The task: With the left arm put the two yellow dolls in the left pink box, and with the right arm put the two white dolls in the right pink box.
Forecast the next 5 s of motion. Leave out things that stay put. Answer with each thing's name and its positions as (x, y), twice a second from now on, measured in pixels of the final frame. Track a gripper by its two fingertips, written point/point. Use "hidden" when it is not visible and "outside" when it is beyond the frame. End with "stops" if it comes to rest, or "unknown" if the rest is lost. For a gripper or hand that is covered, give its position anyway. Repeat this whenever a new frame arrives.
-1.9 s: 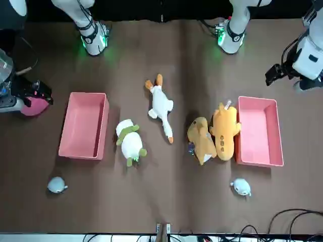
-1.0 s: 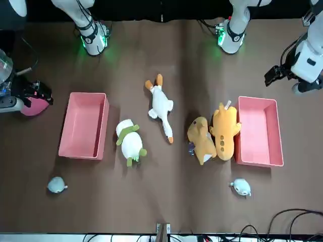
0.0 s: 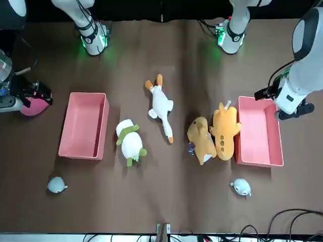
white and green plush doll: (131, 142) (131, 142) (131, 142) (131, 142) (131, 142) (131, 142) (131, 142) (126, 141) (103, 133) (86, 125) (89, 121)
yellow doll with white belly: (201, 140) (201, 140) (201, 140) (201, 140) (201, 140) (201, 140) (201, 140) (201, 140) (200, 139) (205, 135) (219, 123)
left gripper: (52, 103)/(50, 93) (76, 111)/(75, 100) (100, 120)/(100, 108) (117, 135)/(125, 121) (124, 142)/(136, 129) (126, 142)/(137, 131) (126, 141)/(135, 132) (121, 137)/(129, 130) (97, 128)/(104, 120) (79, 120)/(85, 111) (82, 117)/(88, 108)
right gripper: (256, 100)/(255, 93) (243, 115)/(243, 109) (231, 131)/(230, 125) (222, 134)/(221, 128) (218, 136)/(218, 130) (212, 140)/(212, 134) (204, 146)/(204, 140) (198, 149)/(198, 143) (199, 148)/(199, 141) (205, 144)/(205, 137) (221, 132)/(221, 125)

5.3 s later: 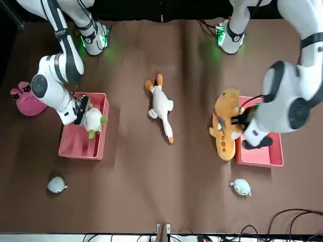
white plush goose: (160, 105) (160, 105) (160, 105) (160, 105) (160, 105) (160, 106) (160, 109) (159, 111) (153, 114) (128, 123) (99, 127)
yellow doll with white belly: (229, 114) (254, 115) (270, 115) (268, 121) (263, 125) (261, 127) stops
left gripper: (85, 114)/(90, 105) (82, 114)/(88, 101) (78, 114)/(83, 94) (110, 103)/(120, 85) (142, 96)/(154, 82) (154, 101)/(169, 91) (154, 108)/(169, 101) (155, 109)/(165, 104) (149, 112)/(158, 107) (123, 119)/(132, 114) (93, 122)/(101, 116)
right gripper: (232, 125)/(232, 117) (256, 125)/(256, 117) (269, 125)/(269, 117) (265, 131)/(265, 124) (262, 135)/(262, 127) (262, 134)/(263, 126) (259, 130)/(260, 122) (241, 131)/(241, 124) (224, 139)/(225, 131) (216, 142)/(217, 134) (215, 143)/(216, 135)

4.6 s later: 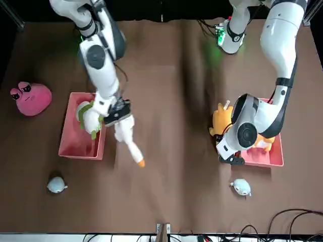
white plush goose: (123, 125) (93, 128) (81, 129) (79, 131) stops
long yellow plush doll: (225, 131) (225, 131) (225, 131) (225, 131) (230, 128) (241, 122) (253, 118) (256, 121) (252, 124) stops
left gripper: (118, 120)/(127, 116) (86, 123)/(95, 116) (74, 124)/(82, 117) (72, 129)/(81, 122) (69, 129)/(78, 120) (59, 117)/(61, 105) (46, 96)/(45, 83) (40, 82)/(39, 71) (39, 83)/(38, 72) (39, 85)/(37, 74) (39, 86)/(37, 75)
right gripper: (215, 143)/(216, 135) (215, 144)/(216, 135) (216, 143)/(216, 135) (217, 143)/(217, 135) (222, 140)/(223, 133) (234, 134)/(235, 126) (248, 131)/(248, 124) (250, 134)/(250, 127) (243, 137)/(243, 130) (240, 137)/(241, 130) (259, 127)/(259, 119)

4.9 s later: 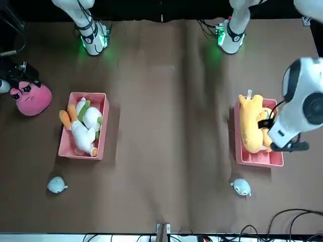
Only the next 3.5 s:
right gripper: (258, 129)/(258, 121) (266, 113)/(265, 106) (270, 100)/(269, 91) (272, 92)/(271, 84) (272, 86)/(272, 77) (276, 78)/(276, 67) (274, 73)/(275, 61) (273, 74)/(273, 62)

